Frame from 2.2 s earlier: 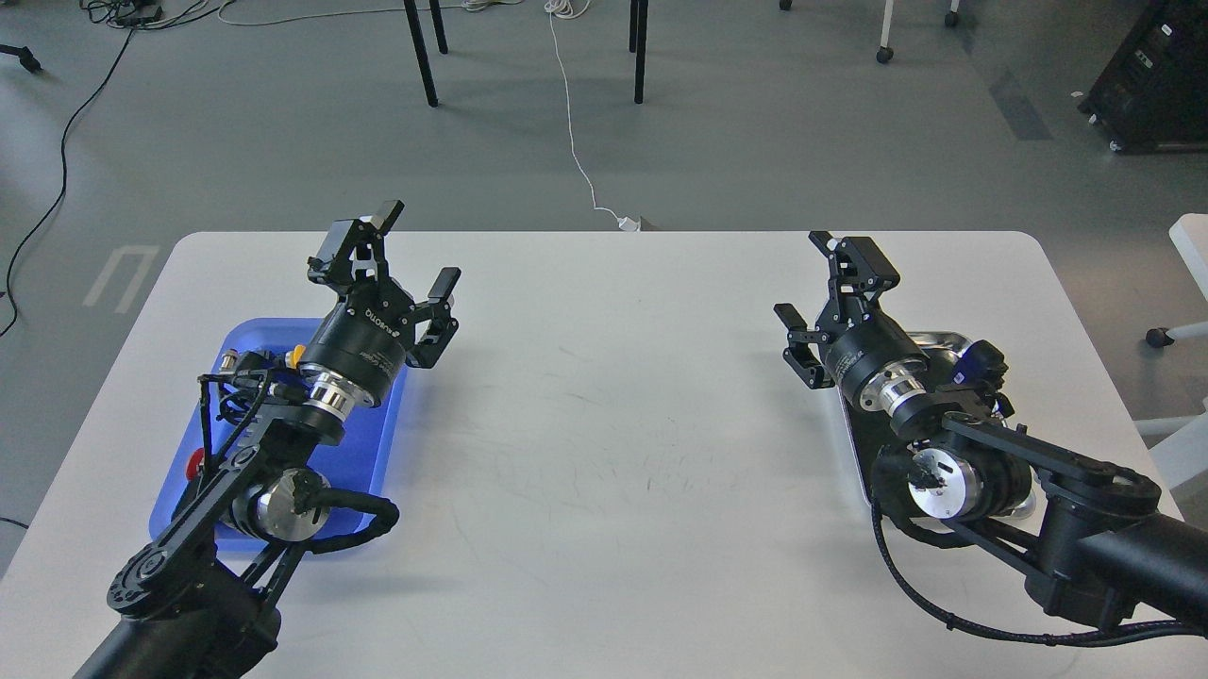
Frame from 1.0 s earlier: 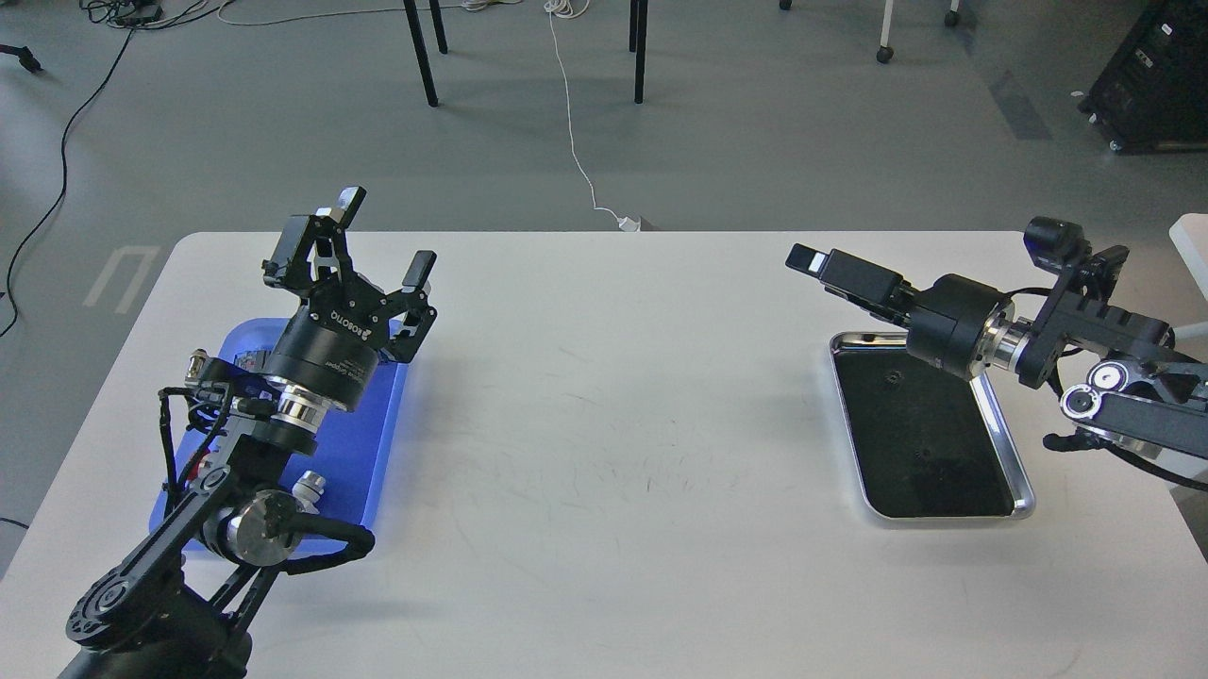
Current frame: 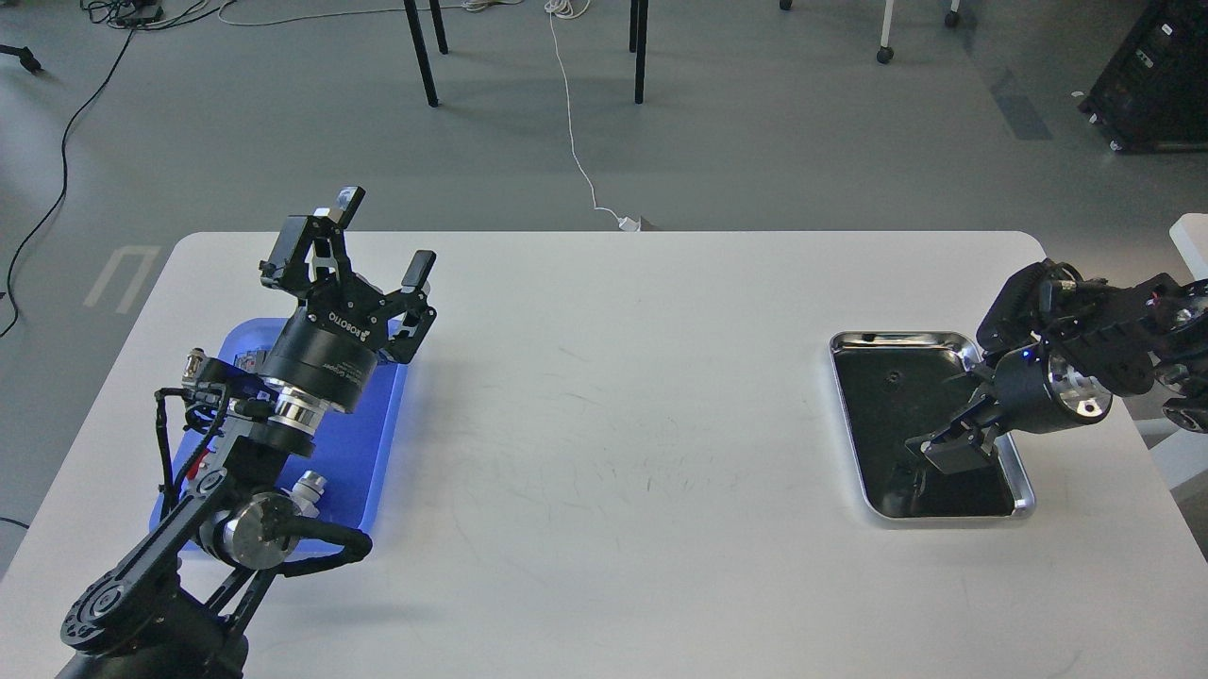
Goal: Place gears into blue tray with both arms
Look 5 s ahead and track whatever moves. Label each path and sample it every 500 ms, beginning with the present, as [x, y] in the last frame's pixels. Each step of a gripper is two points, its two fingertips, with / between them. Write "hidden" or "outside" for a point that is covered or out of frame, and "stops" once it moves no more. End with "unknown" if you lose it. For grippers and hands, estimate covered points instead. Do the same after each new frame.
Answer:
small black gear: [923, 470] [923, 470] [923, 470] [923, 470] [904, 454] [856, 414] [700, 408] [653, 429] [651, 451] hidden [619, 453]
robot's right gripper: [918, 444]/[953, 391] [913, 463]/[937, 422] [916, 473]/[939, 436] [919, 475]/[934, 450] [923, 459]/[927, 453] [857, 413]/[861, 407] [640, 392]/[645, 385] [650, 425]/[655, 420] [644, 449]/[654, 440] [618, 452]/[663, 416] [547, 382]/[599, 363]

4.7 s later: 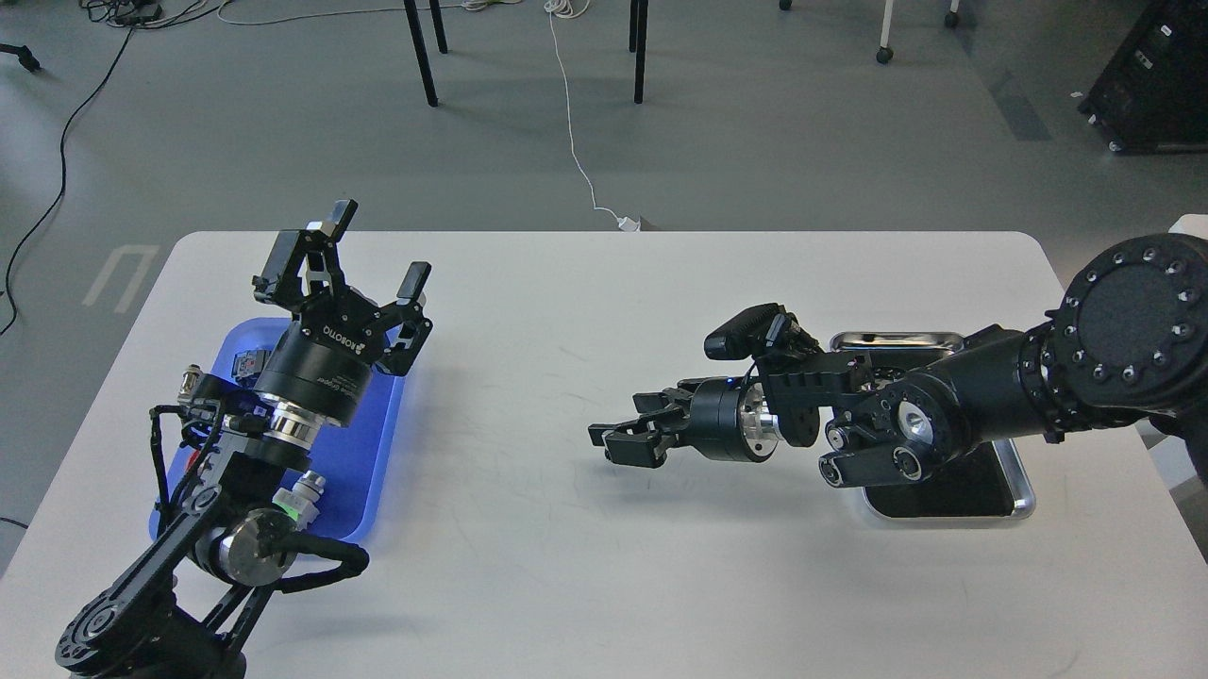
small black gear: hidden [619, 453] [619, 453] [619, 453] [619, 453] [619, 453] [619, 453] [621, 449] [520, 395] hidden hidden
robot's left gripper: [344, 205]/[418, 261] [347, 206]/[422, 261] [348, 210]/[422, 265] [508, 252]/[510, 288] [646, 456]/[616, 392] [649, 474]/[624, 414] [634, 472]/[615, 431] [633, 451]/[630, 444] [563, 389]/[559, 380] [347, 410]/[342, 400] [303, 424]/[295, 413]
robot's right gripper: [594, 435]/[642, 402] [637, 272]/[678, 295] [910, 152]/[852, 224] [994, 257]/[926, 323] [1005, 269]/[939, 334] [1006, 274]/[940, 339] [1009, 277]/[944, 342] [1007, 280]/[943, 344] [1004, 279]/[939, 344] [992, 284]/[929, 348] [992, 286]/[929, 350]

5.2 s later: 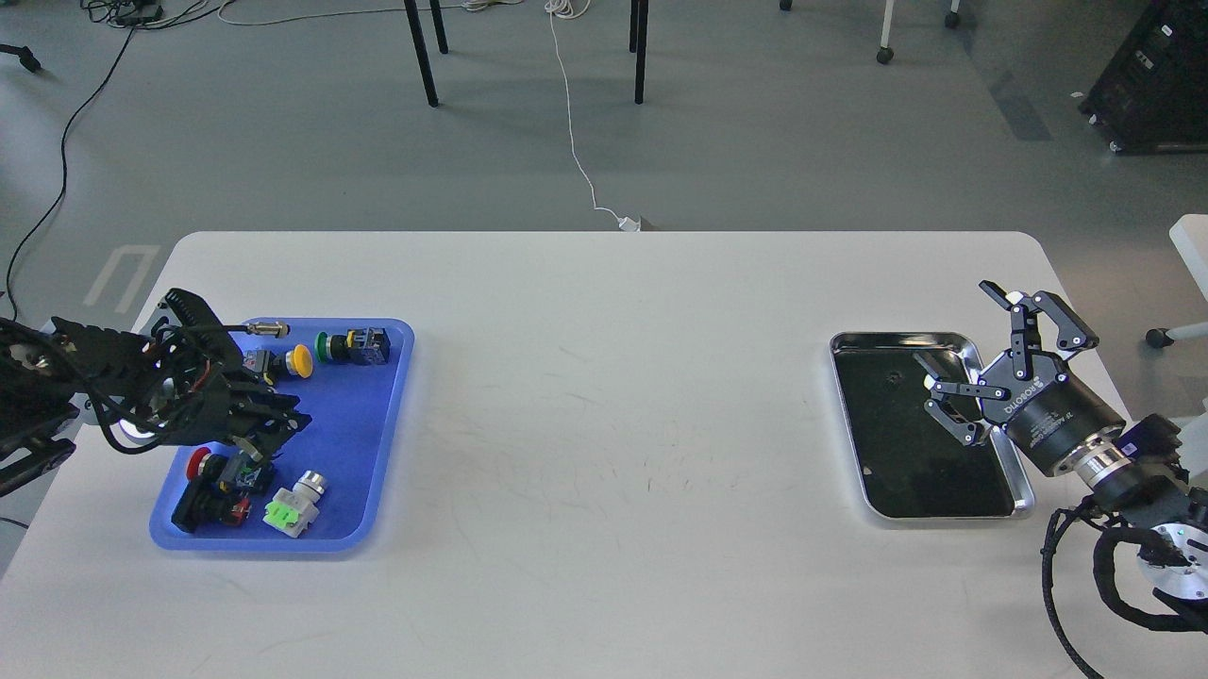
robot's left gripper: [308, 423]/[299, 412] [323, 428]/[290, 387] [400, 313]/[351, 284] [460, 153]/[468, 208] [411, 190]/[450, 249] [402, 206]/[444, 265] [410, 213]/[452, 272] stops
robot's right gripper: [988, 286]/[925, 350] [987, 292]/[924, 356] [990, 290]/[926, 354] [988, 274]/[934, 343] [912, 277]/[946, 307] [873, 366]/[928, 341] [881, 379]/[933, 350] [886, 384]/[929, 362] [891, 389]/[928, 370] [884, 386]/[918, 368] [883, 387]/[904, 376]

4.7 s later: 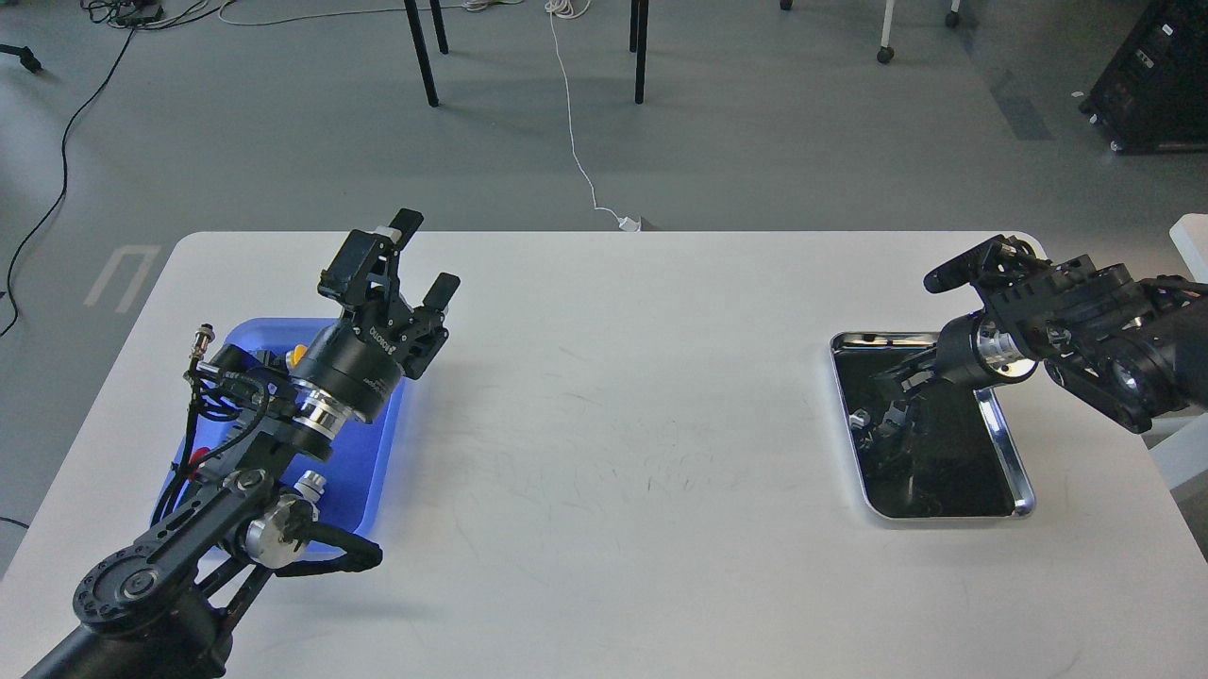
small black gear: [895, 377] [895, 377] [895, 377] [839, 337] [680, 398] [642, 419] [619, 448] stops
robot's left gripper: [407, 215]/[449, 274] [406, 214]/[448, 273] [405, 214]/[447, 273] [406, 214]/[448, 273] [383, 210]/[429, 268] [375, 221]/[422, 279] [376, 224]/[423, 282] [369, 220]/[417, 278] [368, 219]/[417, 277] [389, 228]/[436, 286] [652, 322]/[627, 335]
robot's right gripper: [878, 385]/[907, 369] [886, 385]/[900, 377] [882, 384]/[894, 377] [840, 335]/[852, 327] [659, 392]/[667, 380] [637, 422]/[644, 409] [614, 446]/[620, 432] [613, 470]/[630, 423] [541, 421]/[581, 371] [749, 223]/[756, 278] [936, 258]/[873, 313]

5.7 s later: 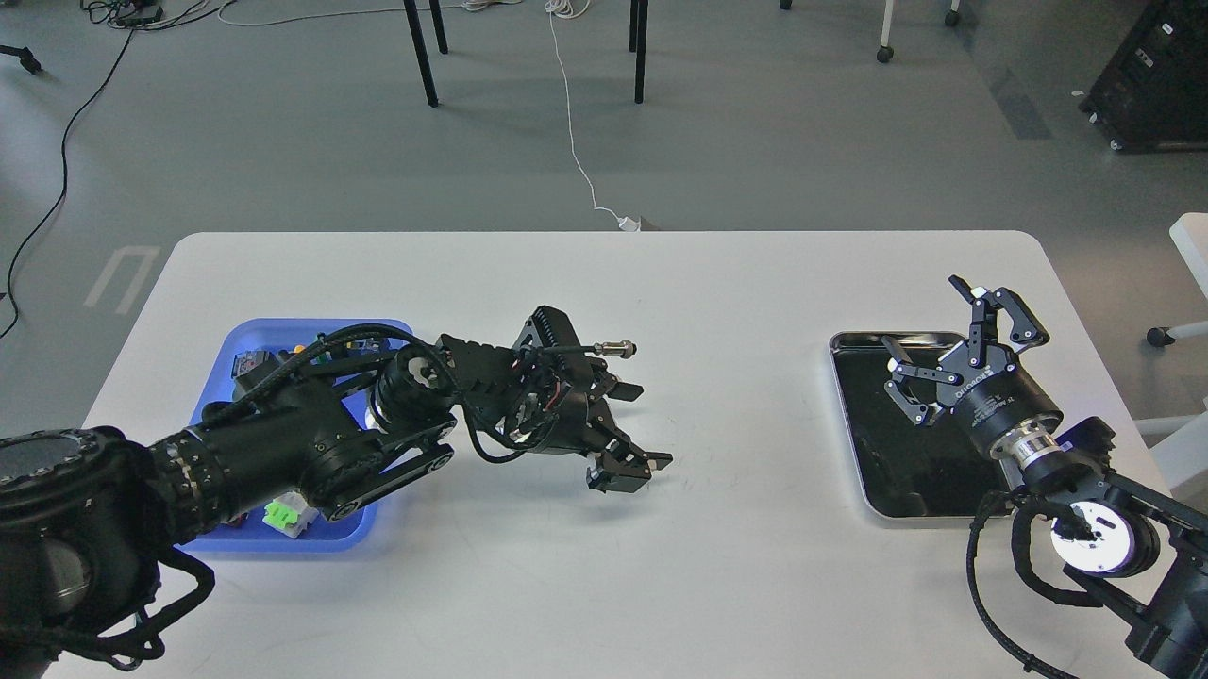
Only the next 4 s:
small black gear: [619, 451] [617, 449] [615, 447] [608, 410] [362, 389] hidden [313, 455] stops
robot's left gripper: [669, 457]/[642, 404] [652, 473]/[630, 428] [634, 456]/[628, 444] [617, 414]/[612, 405] [378, 385]/[371, 375] [328, 444]/[319, 434] [327, 454]/[289, 410] [388, 262]/[346, 272] [294, 194]/[342, 253]
robot's right gripper: [958, 283]/[894, 337] [958, 283]/[893, 338] [960, 281]/[895, 335] [960, 275]/[894, 329] [955, 271]/[888, 325] [956, 271]/[890, 325] [957, 272]/[890, 326] [956, 256]/[888, 312] [944, 249]/[876, 306]

